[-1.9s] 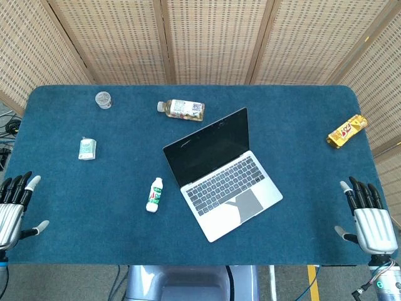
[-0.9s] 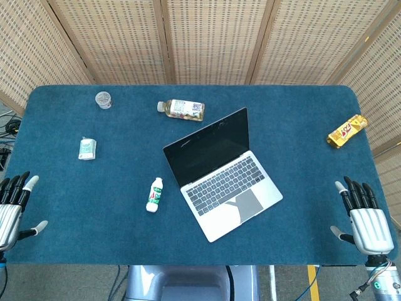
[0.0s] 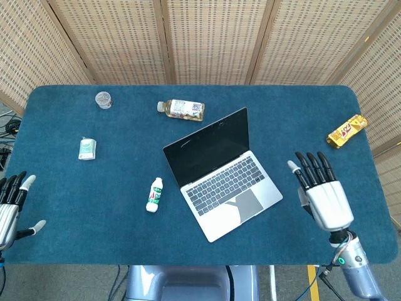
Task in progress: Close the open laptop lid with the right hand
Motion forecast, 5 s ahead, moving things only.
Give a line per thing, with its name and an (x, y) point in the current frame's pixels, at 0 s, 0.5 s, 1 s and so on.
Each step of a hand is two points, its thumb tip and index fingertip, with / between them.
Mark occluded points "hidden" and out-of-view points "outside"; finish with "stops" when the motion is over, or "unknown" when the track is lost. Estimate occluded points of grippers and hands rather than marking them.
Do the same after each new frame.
left robot hand: (44, 221)/(34, 176) (46, 221)/(37, 176) (48, 220)/(40, 175) (48, 217)/(40, 173) (48, 217)/(39, 172) (48, 217)/(39, 172) (49, 217)/(40, 172) (51, 217)/(44, 173) (52, 218)/(46, 174) (55, 219)/(49, 175) (57, 220)/(53, 176)
right robot hand: (300, 190)/(289, 162) (271, 179)/(255, 152) (248, 167)/(230, 142) (235, 157)/(217, 133) (216, 156)/(198, 133) (202, 155)/(186, 133) (200, 149)/(185, 127) (200, 149)/(186, 126) (201, 151)/(188, 129) (201, 152)/(190, 132) (204, 152)/(194, 132)

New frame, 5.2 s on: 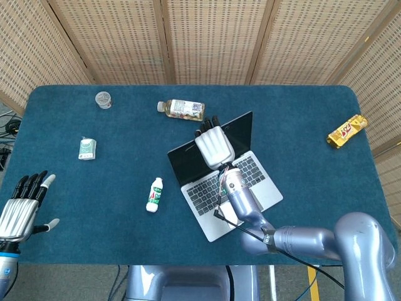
silver laptop: (223, 176) (226, 177) (227, 179) (228, 181) (230, 184) (232, 188) (233, 192) (234, 194) stops
left robot hand: (58, 220)/(54, 176) (60, 222)/(57, 178) (63, 223)/(60, 179) (63, 223)/(62, 179) (64, 224)/(63, 180) (65, 226)/(64, 181) (66, 227)/(65, 182) (67, 227)/(66, 183) (68, 227)/(68, 184) (69, 229)/(70, 185) (71, 230)/(73, 186)
right robot hand: (206, 152)/(197, 132) (214, 153)/(207, 132) (221, 156)/(214, 134) (226, 158)/(220, 136) (231, 163)/(226, 141) (238, 169)/(232, 146) (247, 173)/(241, 151) (256, 180)/(249, 157) (268, 187)/(261, 164) (276, 195)/(270, 173) (276, 204)/(269, 183)

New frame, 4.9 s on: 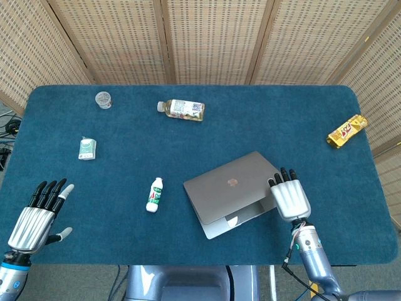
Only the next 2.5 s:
left robot hand: (71, 230)/(73, 186) (71, 230)/(73, 186) (71, 230)/(73, 187) (71, 230)/(73, 187) (71, 230)/(72, 186) (66, 223)/(63, 180)
right robot hand: (277, 201)/(270, 180) (273, 214)/(264, 196) (270, 220)/(261, 203) (267, 224)/(258, 207) (271, 219)/(262, 200) (288, 212)/(283, 173)

